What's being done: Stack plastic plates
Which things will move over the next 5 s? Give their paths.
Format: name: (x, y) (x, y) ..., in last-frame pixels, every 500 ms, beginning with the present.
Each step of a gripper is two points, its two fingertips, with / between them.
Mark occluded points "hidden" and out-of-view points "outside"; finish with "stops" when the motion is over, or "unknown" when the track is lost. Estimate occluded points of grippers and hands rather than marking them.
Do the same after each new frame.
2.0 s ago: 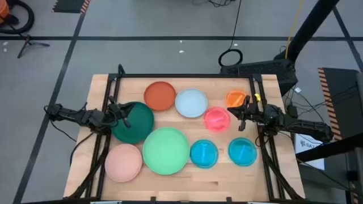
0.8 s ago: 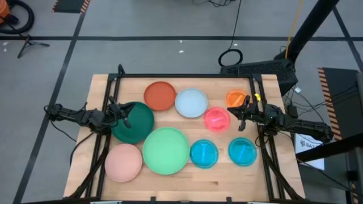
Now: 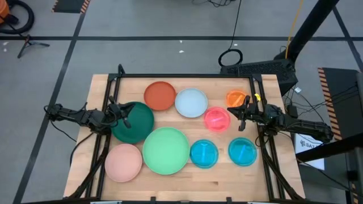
robot's left gripper: (135, 103)/(136, 104) (135, 103)/(136, 104) (134, 101)/(135, 102) (134, 101)/(134, 101) (137, 104)/(138, 104) (146, 111)/(147, 111) (147, 114)/(148, 114) (150, 114)/(151, 114) (149, 115)/(154, 116) (152, 117)/(157, 119) (152, 119)/(156, 120)
robot's right gripper: (227, 110)/(227, 110) (227, 110)/(227, 110) (230, 106)/(230, 106) (229, 103)/(229, 103) (225, 100)/(225, 100) (223, 95)/(223, 95) stops

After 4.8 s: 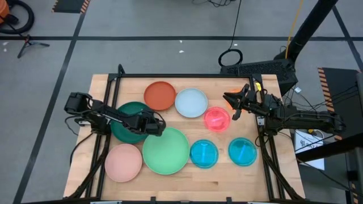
dark green plate: (132, 122) (133, 119) (133, 117) (132, 116) (137, 115) (149, 114) (164, 143) (165, 146) (165, 147) (166, 149) (166, 150)
robot's left gripper: (152, 118)/(157, 120) (153, 121)/(155, 121) (152, 121)/(153, 121) (150, 120)/(151, 120) (152, 120)/(152, 121) (161, 136)/(161, 136) (166, 164)/(166, 165) (166, 165)/(166, 167) (165, 162)/(164, 169) (162, 145)/(161, 151) (155, 118)/(156, 124)
robot's right gripper: (223, 95)/(224, 93) (223, 95)/(224, 93) (223, 95)/(224, 93) (223, 95)/(224, 93) (223, 95)/(224, 93) (223, 95)/(224, 93) (223, 95)/(224, 93) (223, 96)/(224, 94) (223, 96)/(224, 94) (220, 99)/(220, 98) (207, 100)/(207, 98)

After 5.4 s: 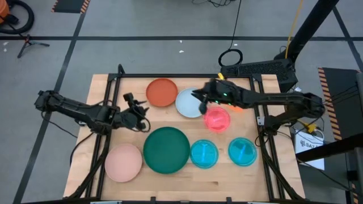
rust red plate: (162, 92) (162, 92) (162, 92) (162, 92) (162, 92) (162, 92) (164, 89) (166, 107) (167, 128) (168, 137) (168, 147)
robot's left gripper: (146, 100)/(149, 106) (135, 90)/(138, 95) (133, 93)/(137, 97) (134, 95)/(138, 100) (134, 95)/(138, 100) (134, 95)/(138, 100) (135, 95)/(139, 100) (137, 98)/(141, 103) (141, 105)/(144, 111) (142, 107)/(146, 113) (144, 107)/(147, 113)
robot's right gripper: (191, 93)/(191, 91) (175, 93)/(176, 90) (163, 101)/(164, 95) (163, 106)/(164, 101) (164, 108)/(165, 103) (164, 107)/(165, 105) (163, 103)/(163, 103) (171, 121)/(171, 121) (172, 144)/(172, 144) (175, 155)/(175, 154) (175, 162)/(174, 158)

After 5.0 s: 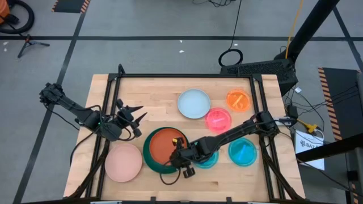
pale blue plate: (194, 104) (194, 104) (194, 104) (194, 104) (194, 103) (194, 102) (192, 102) (182, 108) (173, 128) (170, 141) (170, 145)
robot's right gripper: (175, 162)/(174, 158) (177, 156)/(176, 151) (181, 139)/(180, 133) (186, 124)/(186, 119) (191, 115)/(192, 111) (191, 118)/(192, 114) (191, 115)/(191, 115) (180, 121)/(180, 121) (176, 149)/(176, 149) (177, 160)/(177, 160) (177, 161)/(176, 159)

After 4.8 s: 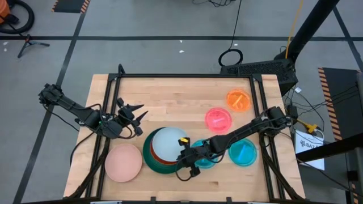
robot's left gripper: (144, 105)/(148, 111) (145, 106)/(149, 111) (150, 125)/(152, 131) (137, 151)/(138, 157) (126, 152)/(127, 158) (132, 140)/(132, 146) (132, 141)/(131, 147) (133, 141)/(132, 147) (133, 141)/(132, 147) (135, 143)/(135, 149) (135, 143)/(134, 149)
robot's right gripper: (177, 160)/(177, 160) (177, 161)/(176, 157) (186, 160)/(184, 155) (193, 159)/(192, 154) (195, 144)/(194, 139) (196, 129)/(196, 124) stops

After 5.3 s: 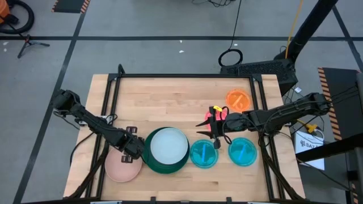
pale pink plate: (123, 163) (124, 162) (125, 159) (125, 155) stops
robot's left gripper: (135, 143)/(134, 149) (135, 144)/(134, 148) (131, 135)/(131, 137) (134, 136)/(134, 137) (134, 136)/(134, 137) (133, 136)/(133, 138) (134, 136)/(133, 138) (134, 132)/(133, 139) (134, 134)/(133, 141) (135, 135)/(134, 142) (132, 135)/(132, 136)

